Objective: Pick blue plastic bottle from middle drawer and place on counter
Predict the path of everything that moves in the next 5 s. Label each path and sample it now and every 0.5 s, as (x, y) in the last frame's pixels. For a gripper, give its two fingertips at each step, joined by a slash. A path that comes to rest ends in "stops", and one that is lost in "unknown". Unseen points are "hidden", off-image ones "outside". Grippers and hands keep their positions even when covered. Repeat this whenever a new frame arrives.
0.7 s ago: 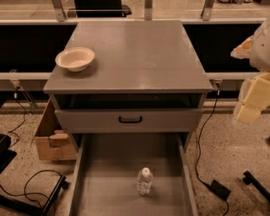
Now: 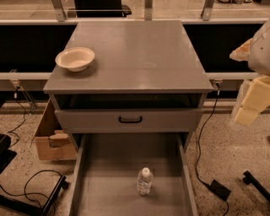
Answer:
clear plastic water bottle: (145, 182) (145, 182) (145, 182) (145, 182) (145, 182) (145, 182) (145, 182) (145, 182) (145, 182) (143, 183) (139, 186)
yellow two-finger gripper: (234, 128)/(230, 57) (218, 157)/(212, 92) (199, 173)/(199, 114) (179, 182)/(190, 130) (170, 186)/(184, 136) (164, 189)/(178, 140) (152, 192)/(165, 147) (146, 193)/(157, 150) (140, 195)/(147, 157) (134, 195)/(138, 167) (130, 193)/(133, 174)

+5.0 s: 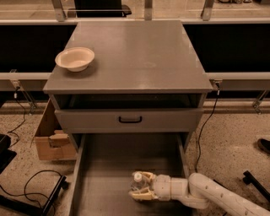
clear plastic water bottle: (139, 186) (147, 182) (160, 156) (173, 111) (178, 64) (176, 39) (163, 42) (151, 44) (144, 46) (141, 47) (141, 47)
yellow two-finger gripper: (130, 193)/(133, 174) (137, 185)/(143, 168) (149, 158)/(156, 141) (161, 110)/(170, 95) (166, 60)/(176, 51) (163, 34)/(175, 28) (151, 37)/(162, 30) (139, 40)/(150, 31) (132, 42)/(143, 33) (128, 44)/(140, 34) (128, 46)/(140, 33)

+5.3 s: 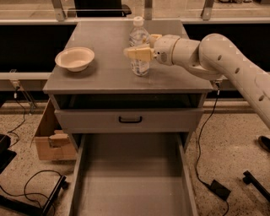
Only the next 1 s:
yellow two-finger gripper: (124, 52)/(143, 37) (124, 56)/(151, 28) (128, 49)/(159, 22)

